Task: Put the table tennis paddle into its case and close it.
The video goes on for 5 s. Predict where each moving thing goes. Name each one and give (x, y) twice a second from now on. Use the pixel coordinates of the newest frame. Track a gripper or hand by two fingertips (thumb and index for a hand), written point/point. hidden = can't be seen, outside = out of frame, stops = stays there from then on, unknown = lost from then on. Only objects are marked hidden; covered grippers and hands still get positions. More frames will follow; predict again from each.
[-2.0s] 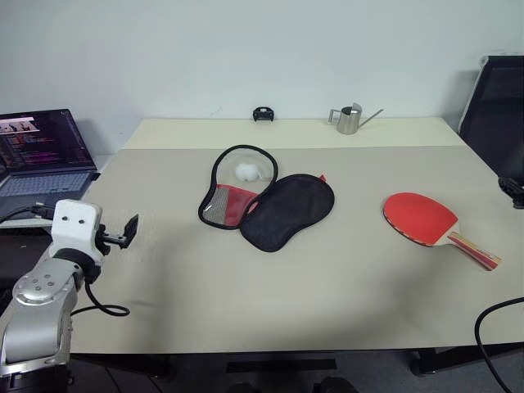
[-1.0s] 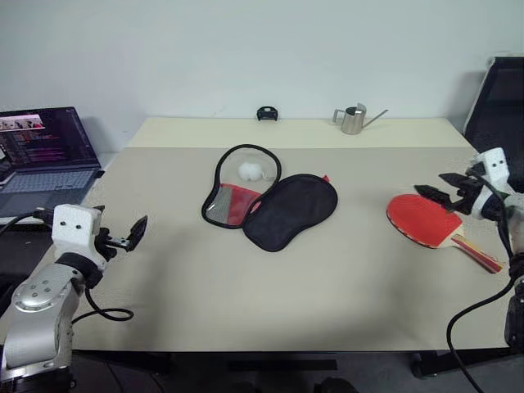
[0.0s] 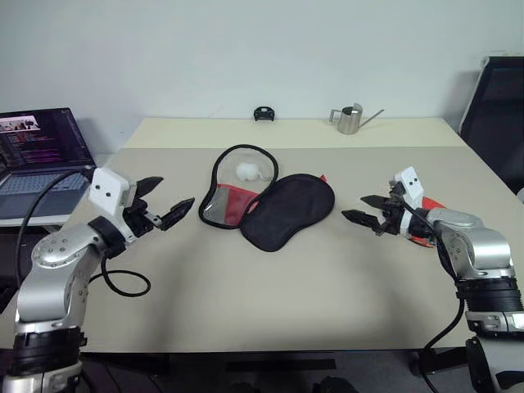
red and black paddle case: (265, 199) (265, 199) (264, 199) (263, 197) (265, 201) (278, 215) (294, 213) (295, 207) (296, 200) stops
left gripper: (164, 178)/(195, 198) (181, 180)/(206, 204) (178, 181)/(202, 205) (177, 177)/(199, 201) (187, 185)/(207, 210) (203, 192)/(222, 221) (242, 191)/(253, 223) (249, 193)/(259, 225) (254, 195)/(264, 228) (257, 194)/(269, 227) (263, 191)/(274, 223)
right gripper: (341, 212)/(360, 198) (300, 234)/(319, 227) (277, 234)/(296, 227) (262, 228)/(281, 222) (275, 237)/(279, 233) (305, 252)/(309, 248) (332, 246)/(336, 242) (342, 231)/(344, 227) (347, 221)/(350, 217) (352, 215)/(357, 205) (370, 206)/(384, 195)

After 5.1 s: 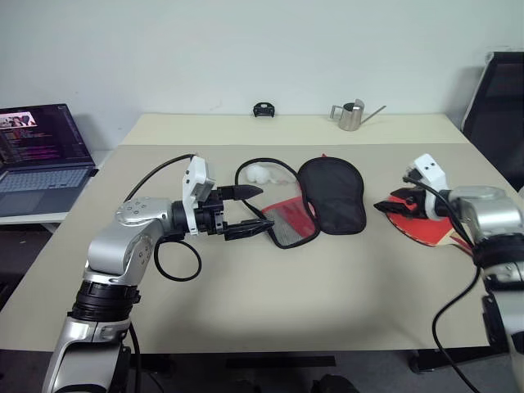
red table tennis paddle: (433, 225) (431, 225) (429, 224) (427, 223) (402, 206) (377, 189) (350, 173) (330, 180) (326, 181) stops
left gripper: (264, 191)/(275, 223) (277, 191)/(286, 225) (291, 192)/(299, 230) (303, 193)/(308, 233) (285, 189)/(294, 227) (268, 185)/(280, 220) (257, 182)/(272, 216) stops
right gripper: (373, 205)/(390, 193) (400, 222)/(423, 207) (422, 236)/(445, 223) (439, 249)/(463, 236) (410, 232)/(430, 223) (382, 215)/(397, 209) (351, 198)/(363, 196) (326, 202)/(339, 199) (323, 203)/(337, 200) (327, 205)/(341, 201) (311, 202)/(342, 196)

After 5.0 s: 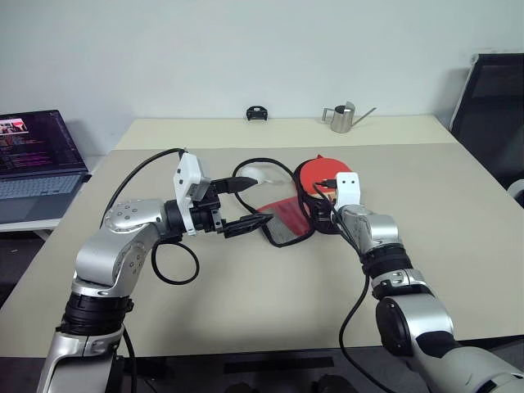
red and black paddle case: (295, 199) (296, 199) (299, 199) (300, 199) (310, 194) (319, 189) (338, 193) (332, 192) (334, 192) (324, 191) (317, 191)
red table tennis paddle: (327, 185) (327, 185) (331, 185) (333, 185) (335, 185) (337, 184) (337, 184) (332, 183) (334, 183) (324, 183) (317, 183)
white zipper charm: (253, 176) (254, 176) (258, 175) (260, 175) (262, 175) (264, 174) (264, 174) hidden (260, 174) (252, 175) (246, 176)
left gripper: (258, 181)/(274, 215) (247, 179)/(266, 210) (218, 177)/(241, 200) (206, 186)/(231, 202) (239, 181)/(264, 196) (272, 176)/(296, 191) (319, 179)/(346, 195) (292, 151)/(313, 169) (256, 156)/(275, 178) (251, 152)/(271, 174) (246, 150)/(268, 173)
right gripper: (311, 202)/(342, 196) (310, 188)/(340, 177) (333, 201)/(359, 181) (341, 197)/(363, 174) (346, 194)/(368, 171) (350, 192)/(372, 168) (358, 192)/(381, 169) (359, 195)/(385, 183) (350, 197)/(374, 187) (337, 201)/(355, 190) (326, 204)/(336, 192)

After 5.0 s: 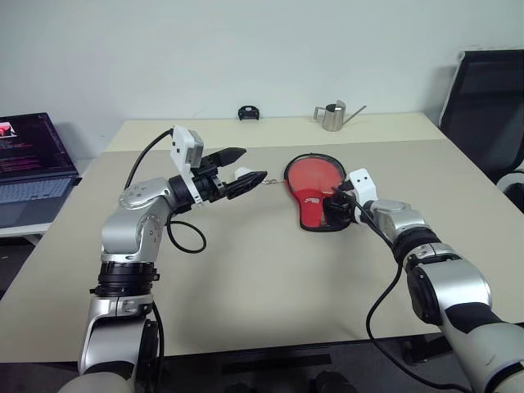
red and black paddle case: (317, 191) (318, 189) (315, 196) (311, 215) (309, 242) (312, 261) (312, 272) (312, 273) (313, 273) (315, 274) (317, 274)
red table tennis paddle: (317, 183) (317, 183) (315, 188) (310, 206) (308, 232) (310, 249) (310, 258) (310, 259) (310, 260) (313, 260) (315, 260)
white zipper charm: (246, 176) (246, 176) (247, 176) (253, 180) (264, 190) (267, 202) (269, 208) (269, 208) (269, 208) (271, 208) (274, 207)
left gripper: (246, 150)/(268, 173) (241, 156)/(260, 180) (235, 180)/(249, 208) (234, 214)/(240, 246) (241, 242)/(240, 281) (245, 246)/(243, 286) (248, 249)/(245, 289) (248, 249)/(246, 289) (248, 249)/(247, 288) (236, 219)/(247, 248) (226, 193)/(248, 211)
right gripper: (326, 204)/(336, 192) (328, 203)/(332, 197) (323, 208)/(327, 204) (317, 227)/(322, 223) (318, 258)/(323, 253) (323, 279)/(328, 273) (324, 292)/(330, 286) (329, 284)/(341, 278) (346, 259)/(369, 255) (323, 248)/(342, 233) (306, 261)/(323, 236)

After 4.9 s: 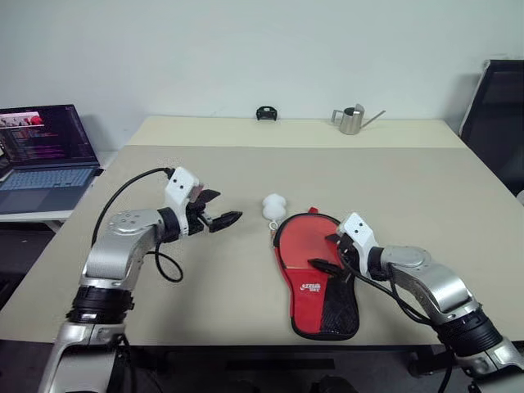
white zipper charm: (274, 207) (272, 208) (278, 207) (281, 207) (269, 210) (265, 219) (273, 203) (287, 202) hidden hidden hidden
white plush toy with black eyes: hidden hidden hidden hidden hidden hidden hidden hidden hidden (3, 159) (35, 152)
left gripper: (221, 193)/(243, 213) (247, 190)/(268, 203) (267, 205)/(286, 216) (277, 210)/(289, 215) (267, 210)/(272, 215) (266, 220)/(273, 224) (273, 205)/(279, 210) (287, 205)/(293, 210) (294, 197)/(299, 201) (300, 189)/(305, 192) (313, 184)/(317, 188)
right gripper: (307, 261)/(324, 237) (300, 259)/(318, 236) (294, 260)/(313, 237) (292, 260)/(311, 238) (294, 254)/(315, 235) (290, 251)/(312, 233) (284, 254)/(307, 234) (288, 255)/(311, 237) (287, 259)/(312, 242) (287, 263)/(312, 246) (288, 268)/(314, 250)
hand on the left: outside outside outside outside outside outside outside outside outside (0, 136)/(22, 164) (31, 121)/(59, 160)

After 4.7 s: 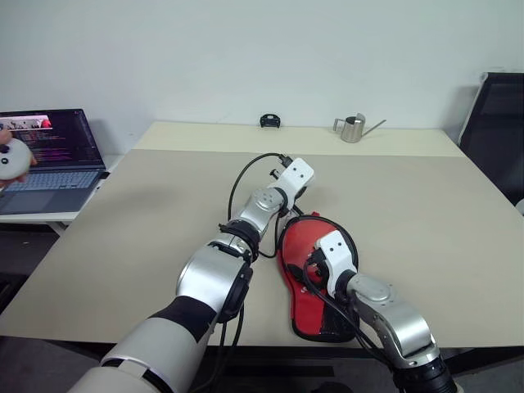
white plush toy with black eyes: (11, 160) (52, 147) (73, 167) (44, 197) (7, 181) hidden hidden hidden hidden hidden hidden
left gripper: (305, 185)/(309, 188) (318, 184)/(323, 188) (332, 191)/(336, 196) (332, 202)/(339, 208) (294, 180)/(311, 188) (258, 167)/(279, 181) (276, 201)/(288, 226) (316, 217)/(325, 246) (317, 225)/(326, 252) (317, 229)/(326, 256) (317, 229)/(326, 256)
right gripper: (287, 265)/(312, 247) (289, 270)/(315, 252) (290, 272)/(317, 255) (286, 272)/(313, 254) (282, 267)/(308, 250) (296, 261)/(321, 245) (330, 260)/(354, 244) (361, 260)/(384, 242) (334, 218)/(355, 203) (311, 195)/(332, 183) (298, 201)/(319, 189)
hand on the left: (6, 129)/(36, 162) (48, 116)/(74, 158) (80, 141)/(102, 174) (55, 174)/(83, 194) (6, 152)/(42, 182) outside outside outside outside outside outside

